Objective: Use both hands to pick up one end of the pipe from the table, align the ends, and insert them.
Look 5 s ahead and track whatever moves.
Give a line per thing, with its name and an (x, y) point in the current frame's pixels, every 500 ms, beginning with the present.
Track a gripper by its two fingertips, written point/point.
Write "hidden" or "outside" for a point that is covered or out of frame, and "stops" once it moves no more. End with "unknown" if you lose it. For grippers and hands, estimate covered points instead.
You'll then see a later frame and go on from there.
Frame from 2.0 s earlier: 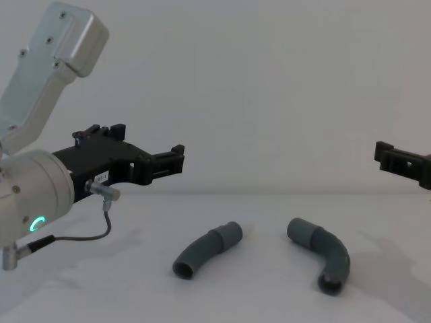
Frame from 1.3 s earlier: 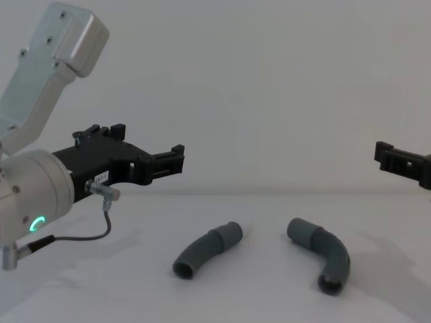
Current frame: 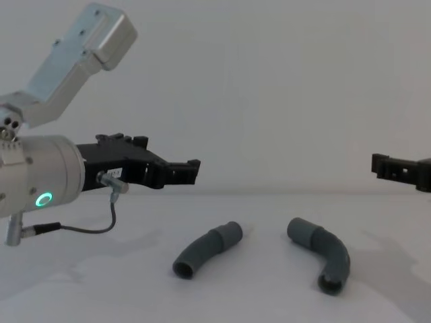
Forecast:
robot's left gripper: (146, 142)/(195, 168) (154, 160)/(202, 186) (160, 191)/(210, 215) (167, 204)/(218, 229) (172, 212)/(223, 236) (177, 219)/(227, 244) (178, 222)/(227, 248) (177, 226)/(225, 251) (175, 230)/(224, 254) (183, 236)/(220, 253) (186, 239)/(215, 252)
robot's right gripper: (373, 160)/outside (358, 173)/(417, 165) (330, 190)/(387, 180) (313, 208)/(368, 194) (307, 234)/(360, 215) (306, 250)/(357, 228) (303, 256)/(353, 233) (300, 257)/(349, 235) (299, 254)/(348, 233) (305, 249)/(341, 234) (317, 244)/(331, 237)

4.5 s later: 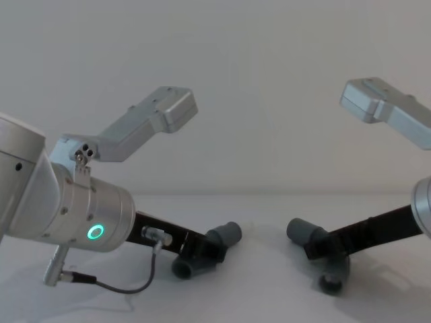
gray hose with white connector: (209, 248) (205, 246) (202, 246) (200, 245) (200, 245) (198, 243) (193, 221) (193, 191) (192, 166) (195, 148) (207, 148)
gray hose with socket end: (326, 251) (333, 249) (334, 250) (334, 250) (334, 250) (336, 249) (352, 231) (383, 204) (400, 182) (401, 178) (397, 172)
robot's left gripper: (183, 236)/(220, 253) (186, 239)/(215, 252) (187, 240)/(212, 251) (189, 241)/(209, 250) (191, 242)/(207, 250) (191, 241)/(207, 249) (188, 216)/(203, 225) (187, 183)/(201, 196) (190, 155)/(202, 173) (200, 135)/(207, 157) (216, 127)/(218, 152)
robot's right gripper: (305, 249)/(341, 234) (317, 244)/(331, 237) (319, 242)/(330, 238) (320, 242)/(330, 238) (320, 242)/(330, 238) (321, 242)/(330, 238) (336, 225)/(346, 219) (365, 196)/(374, 189) (388, 176)/(396, 166) (387, 177)/(393, 165) (372, 189)/(376, 175)

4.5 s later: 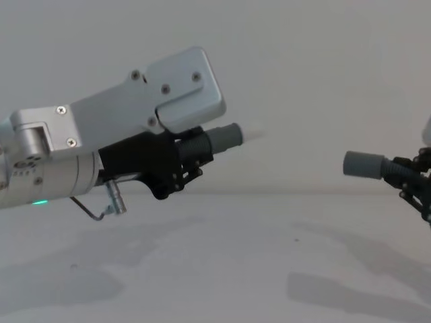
gray hose with white connector: (195, 148) (207, 148) (218, 148) (222, 150) (223, 151) stops
gray hose with socket end: (401, 178) (397, 172) (393, 165) (390, 169) (388, 177) (385, 184) (382, 180) (378, 175) (373, 169) (369, 164) (369, 164)
robot's left gripper: (200, 135)/(207, 157) (216, 127)/(218, 152) (231, 132)/(228, 159) (235, 138)/(231, 164) (237, 140)/(232, 166) stops
robot's right gripper: (387, 177)/(393, 165) (372, 189)/(376, 175) (377, 169)/(381, 154) (390, 173)/(395, 158) (383, 195)/(386, 179) (375, 189)/(378, 173) (373, 182)/(377, 166) (364, 180)/(367, 164) (358, 169)/(362, 152) (358, 165)/(361, 148) (357, 164)/(361, 147)

